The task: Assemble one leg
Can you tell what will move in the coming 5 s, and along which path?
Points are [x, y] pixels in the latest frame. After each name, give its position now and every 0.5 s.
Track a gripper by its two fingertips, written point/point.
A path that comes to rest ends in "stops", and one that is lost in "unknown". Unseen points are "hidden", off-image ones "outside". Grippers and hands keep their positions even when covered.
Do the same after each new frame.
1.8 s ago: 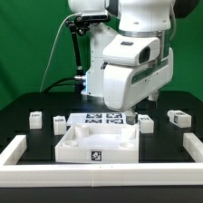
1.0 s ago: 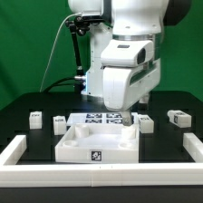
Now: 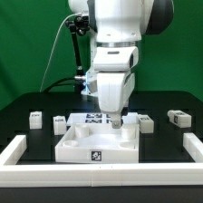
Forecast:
white square tabletop: [100, 142] [100, 142] [100, 142] [95, 144] [94, 145] [99, 147] [105, 148] [128, 149] [153, 150] stops
gripper: [117, 126]/[122, 116] [107, 127]/[113, 116] [103, 137]/[109, 127] [105, 134]/[107, 131] [106, 133]/[106, 132] [105, 134]/[105, 133] [107, 137]/[108, 136] [128, 137]/[127, 136] [148, 139]/[147, 138] [148, 139]/[148, 138] [149, 142]/[146, 135]

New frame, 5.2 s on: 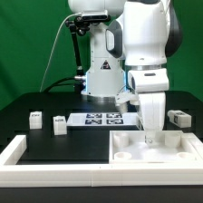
gripper: [150, 143]/[145, 134] [152, 133]/[148, 125] [154, 121]/[153, 114] [151, 122]/[160, 115] [172, 115]/[194, 110] [174, 114]/[198, 110] [171, 115]/[194, 112] [171, 115]/[193, 112] [166, 118]/[188, 115] [166, 121]/[188, 118] [173, 120]/[183, 119]

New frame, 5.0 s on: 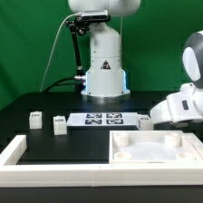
white table leg with tags: [178, 118] [177, 116] [172, 90] [175, 98] [177, 106] [180, 106] [180, 104] [183, 110] [189, 116] [192, 124] [190, 130]
gripper: [173, 120]/[183, 119] [173, 120]/[183, 118] [167, 91]/[178, 90] [170, 96]/[181, 95] [172, 103]/[184, 100] [175, 103]/[186, 101] [174, 101]/[185, 99] [177, 107]/[189, 105] [180, 110]/[192, 108] [185, 122]/[198, 119] [182, 125]/[194, 123]

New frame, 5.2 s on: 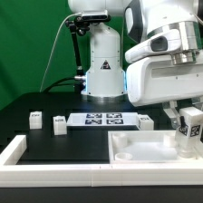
white table leg with tags: [189, 132] [192, 139] [190, 140] [189, 140] [189, 140] [189, 140] [188, 139] stops
gripper: [181, 127]/[194, 124] [183, 133]/[196, 130] [178, 135]/[200, 131] [175, 135]/[201, 130] [174, 130]/[201, 126] [175, 136]/outside [180, 134]/outside [185, 133]/[197, 128] [181, 132]/[197, 131] [178, 131]/[194, 133] [177, 131]/[190, 134]

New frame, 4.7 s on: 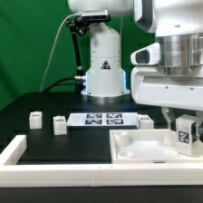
white table leg with tags: [187, 139] [188, 139] [188, 139] [189, 139] [189, 139] [188, 139] [188, 140] [187, 141] [188, 141] [190, 141] [190, 141]
gripper: [178, 131]/[193, 134] [178, 131]/[190, 135] [169, 130]/[201, 135] [171, 132]/outside [174, 135]/outside [183, 134]/[198, 132] [180, 134]/[197, 133] [177, 135]/[193, 136] [177, 134]/[189, 137] [168, 133]/[198, 138] [165, 135]/outside

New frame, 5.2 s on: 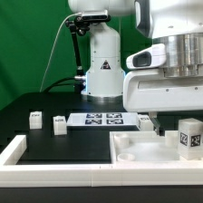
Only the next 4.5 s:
white square tabletop: [154, 151] [154, 151] [150, 151] [151, 151] [153, 152] stops
white table leg with tags: [190, 141] [190, 141] [183, 141] [186, 142] [187, 142] [187, 142] [189, 142] [191, 142] stops
gripper: [165, 136]/outside [165, 138]/[200, 133] [172, 137]/[192, 134] [176, 137]/[192, 135] [178, 137]/[196, 137] [180, 136]/[193, 137] [180, 135]/[195, 139] [173, 135]/outside [174, 135]/outside [173, 137]/outside

